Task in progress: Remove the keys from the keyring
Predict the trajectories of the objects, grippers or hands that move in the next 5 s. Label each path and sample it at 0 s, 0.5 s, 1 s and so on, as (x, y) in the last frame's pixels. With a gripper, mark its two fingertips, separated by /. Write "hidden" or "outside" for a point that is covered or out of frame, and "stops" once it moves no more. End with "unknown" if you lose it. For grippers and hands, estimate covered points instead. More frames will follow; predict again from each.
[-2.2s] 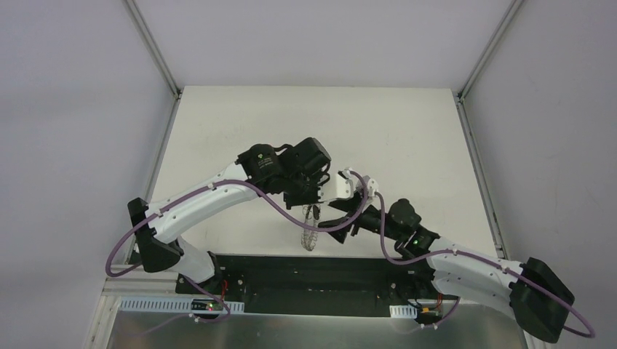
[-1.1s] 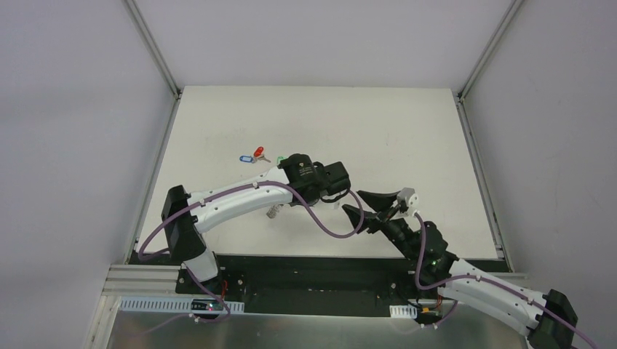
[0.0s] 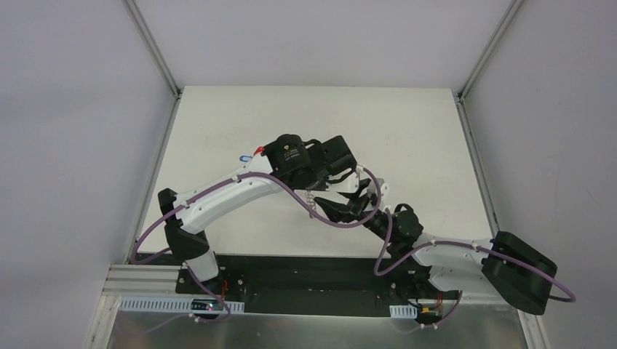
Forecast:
large metal keyring with small loops: (309, 197) (308, 195) (311, 195) (307, 191) (313, 196) (316, 203) (327, 203) (318, 202) (300, 208) (310, 223) (317, 233)
robot's left gripper: (297, 169)/(297, 171) (302, 172)/(302, 174) (306, 174)/(306, 176) (305, 178)/(305, 180) (308, 178)/(308, 180) (311, 181)/(311, 183) (310, 184)/(310, 186) (314, 188)/(315, 190) (311, 204)/(311, 206) (314, 213)/(314, 215) (313, 213)/(313, 215)
robot's right gripper: (315, 196)/(324, 181) (314, 195)/(324, 177) (312, 191)/(322, 174) (313, 197)/(322, 180) (323, 204)/(332, 188) (316, 194)/(318, 191) (333, 191)/(334, 189) (331, 208)/(336, 196) (328, 213)/(332, 203) (317, 208)/(320, 199) (313, 217)/(313, 208)

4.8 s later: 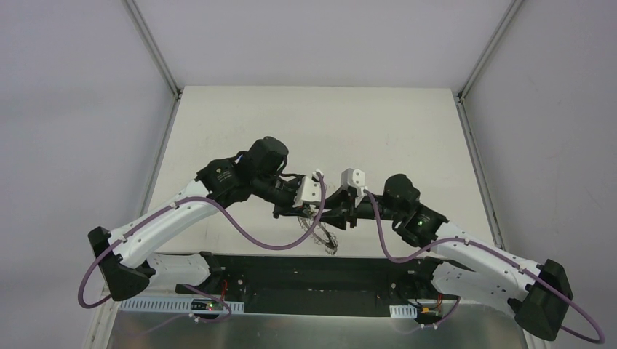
large metal keyring with small loops: (317, 232) (317, 235) (317, 230) (322, 220) (319, 230) (312, 225) (315, 237) stops
robot's right gripper: (314, 217)/(315, 207) (311, 214)/(311, 214) (317, 209)/(317, 209) (323, 198)/(323, 198) (321, 201)/(321, 201) (321, 213)/(323, 206) (316, 220)/(318, 212) (313, 221)/(314, 213) (317, 221)/(318, 211) (311, 220)/(312, 212) (313, 215)/(313, 215)

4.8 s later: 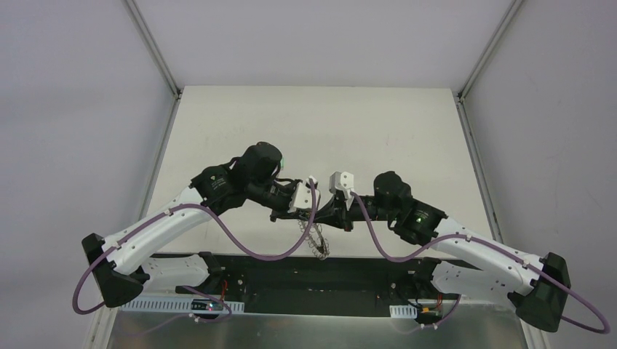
large metal keyring with small loops: (313, 236) (319, 227) (324, 223) (314, 230) (310, 233) (315, 231) (317, 233) (313, 239) (316, 236) stops
robot's right gripper: (312, 217)/(312, 217) (315, 208)/(315, 208) (320, 201)/(320, 201) (322, 208)/(326, 199) (321, 222)/(324, 209) (317, 227)/(317, 214) (313, 224)/(314, 217) (311, 221)/(311, 221) (317, 212)/(317, 212) (322, 203)/(322, 203) (326, 214)/(329, 203)

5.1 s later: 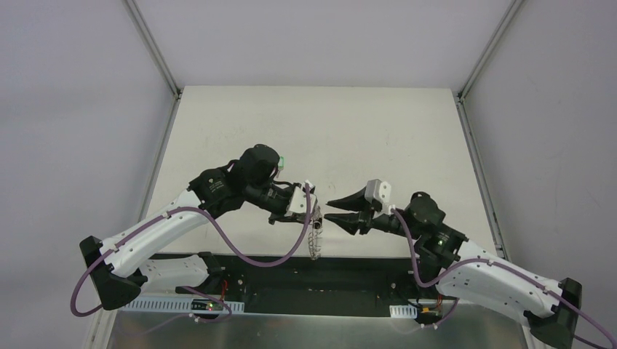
large metal keyring with small loops: (315, 234) (309, 243) (308, 238) (308, 239) (312, 242) (315, 237) (317, 229) (313, 232) (317, 233) (309, 239) (301, 227)
robot's right gripper: (324, 215)/(327, 204) (318, 227)/(319, 216) (313, 229)/(313, 218) (310, 226)/(310, 223) (310, 226)/(310, 224) (311, 217)/(311, 217) (319, 204)/(319, 204) (323, 207)/(325, 203) (322, 219)/(324, 208) (313, 226)/(314, 216) (308, 227)/(309, 218)

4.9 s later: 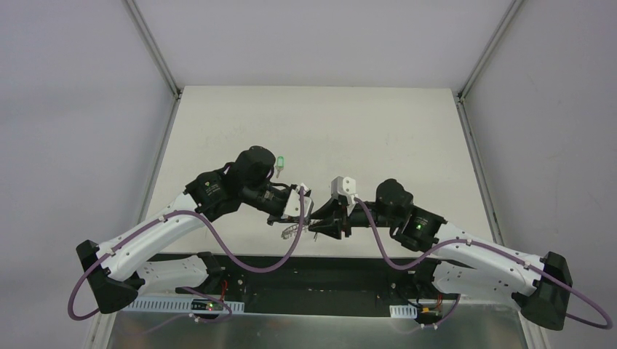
large metal keyring with small loops: (300, 227) (309, 233) (304, 238) (305, 231) (309, 228) (308, 228) (307, 223) (312, 223) (325, 216) (339, 210) (344, 208)
robot's left gripper: (312, 220)/(312, 223) (312, 220)/(311, 223) (312, 220)/(311, 223) (312, 215)/(312, 217) (311, 213)/(311, 215) (311, 212)/(311, 214) (312, 208)/(312, 210) (315, 210)/(315, 212) (316, 211)/(316, 213) (300, 180)/(300, 181) (266, 145)/(275, 149)
robot's right gripper: (308, 227)/(309, 218) (315, 222)/(316, 215) (311, 227)/(313, 217) (319, 222)/(323, 210) (311, 225)/(315, 214) (304, 224)/(308, 214) (310, 212)/(310, 212) (319, 206)/(319, 206) (330, 199)/(330, 199) (346, 193)/(346, 193) (347, 196)/(347, 196)

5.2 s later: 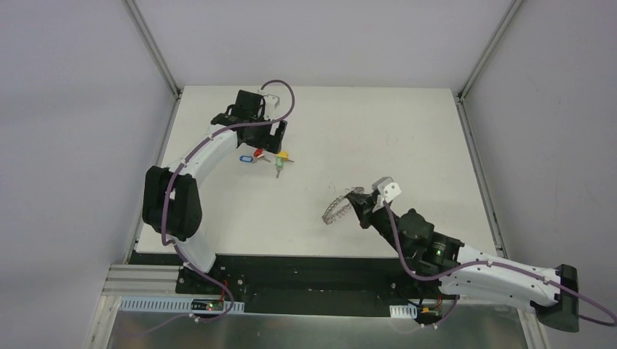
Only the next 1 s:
large metal keyring with small loops: (342, 205) (357, 171) (354, 164)
key with yellow tag: (284, 156) (302, 154) (302, 154)
robot's left gripper: (257, 139)/(281, 148) (235, 134)/(264, 136) (224, 138)/(254, 132)
robot's right gripper: (349, 193)/(349, 193) (360, 155)/(360, 155) (357, 109)/(384, 112)

